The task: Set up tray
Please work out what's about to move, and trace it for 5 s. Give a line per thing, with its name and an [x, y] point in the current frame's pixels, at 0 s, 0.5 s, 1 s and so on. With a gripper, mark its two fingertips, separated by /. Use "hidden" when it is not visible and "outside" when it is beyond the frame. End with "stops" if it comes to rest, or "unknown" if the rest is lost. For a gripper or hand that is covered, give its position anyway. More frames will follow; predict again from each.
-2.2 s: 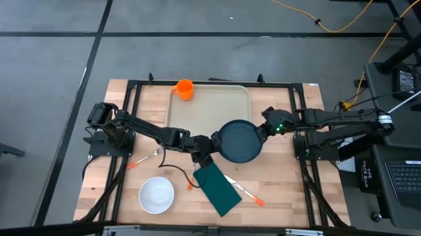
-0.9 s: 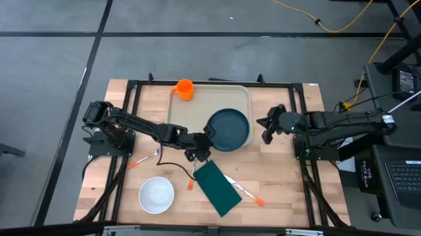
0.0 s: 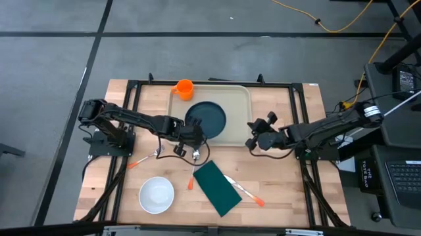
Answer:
dark teal plate: [205, 121] [195, 118] [190, 119] stops
robot's left gripper: [196, 137]/[196, 137] [189, 135]/[189, 135] [185, 137]/[185, 137] [184, 135]/[184, 135] [184, 136]/[184, 137] [184, 137]/[184, 138] [184, 137]/[183, 138] [184, 135]/[183, 138] [185, 135]/[184, 138] [185, 134]/[185, 138] [185, 138]/[185, 141]

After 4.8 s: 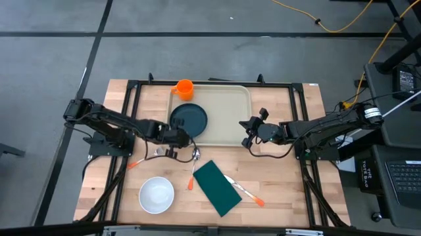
robot's left gripper: [185, 136]/[185, 139] [187, 144]/[186, 145] [185, 153]/[185, 153] [180, 159]/[180, 159] [169, 159]/[169, 159] [169, 164]/[169, 164] [164, 173]/[164, 173] [163, 172]/[164, 173] [162, 171]/[162, 177] [155, 174]/[156, 179] [156, 174]/[156, 179]

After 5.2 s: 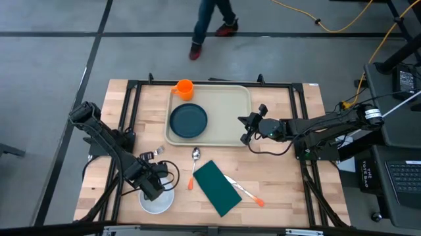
white bowl: [157, 195] [157, 195] [157, 195] [156, 196] [155, 199] [160, 191] [165, 172] [170, 152] [176, 129] [182, 120] [186, 113]
robot's left gripper: [156, 174]/[156, 179] [156, 175]/[157, 179] [158, 174]/[158, 179] [157, 177]/[157, 181] [156, 180]/[156, 180] [160, 173]/[160, 173] [164, 156]/[164, 156] [166, 138]/[166, 138] [169, 117]/[169, 117] [176, 109]/[176, 109] [179, 105]/[179, 105]

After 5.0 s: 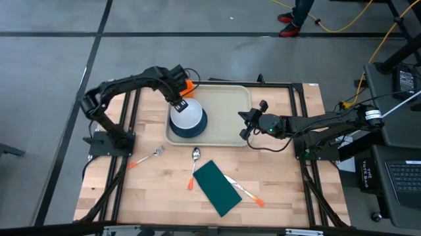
robot's left gripper: [179, 105]/[179, 105] [178, 107]/[178, 107] [178, 106]/[178, 106] [179, 106]/[179, 106] [179, 108]/[179, 108] [178, 107]/[180, 109] [177, 103]/[180, 106] [171, 91]/[174, 95] [175, 105]/[175, 105] [183, 124]/[183, 124] [186, 137]/[186, 137]
robot's right gripper: [238, 113]/[238, 113] [238, 113]/[238, 113] [238, 113]/[238, 113] [238, 113]/[238, 113] [238, 113]/[238, 113] [238, 113]/[239, 113] [239, 114]/[239, 113] [239, 114]/[239, 114] [240, 115]/[240, 115] [240, 115]/[240, 115] [238, 123]/[238, 123]

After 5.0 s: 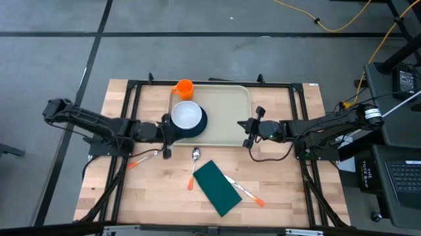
robot's left gripper: [186, 137]/[186, 137] [186, 136]/[186, 136] [192, 144]/[192, 144] [195, 149]/[195, 149] stops
robot's right gripper: [238, 123]/[238, 123] [236, 133]/[236, 133] [238, 146]/[238, 146] [251, 170]/[251, 170] [256, 186]/[256, 186] [254, 200]/[253, 199] [252, 204]/[248, 197] [250, 209]/[245, 198] [247, 207]/[243, 199] [244, 204]/[239, 197] [242, 201]/[238, 195]

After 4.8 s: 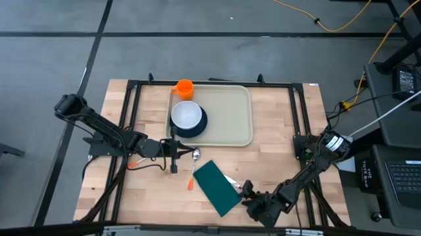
green napkin: [217, 188] [217, 188] [217, 188] [217, 188] [216, 187] [216, 188] [217, 189] [217, 191] [219, 191] [224, 186] [228, 180]
robot's right gripper: [242, 202]/[237, 195] [243, 200]/[238, 194] [243, 199]/[237, 194] [241, 197]/[236, 194] [240, 199]/[235, 196] [239, 201]/[235, 198] [237, 200]/[237, 200] [236, 200]/[236, 200] [239, 198]/[239, 197] [239, 186]/[238, 186] [232, 170]/[232, 169]

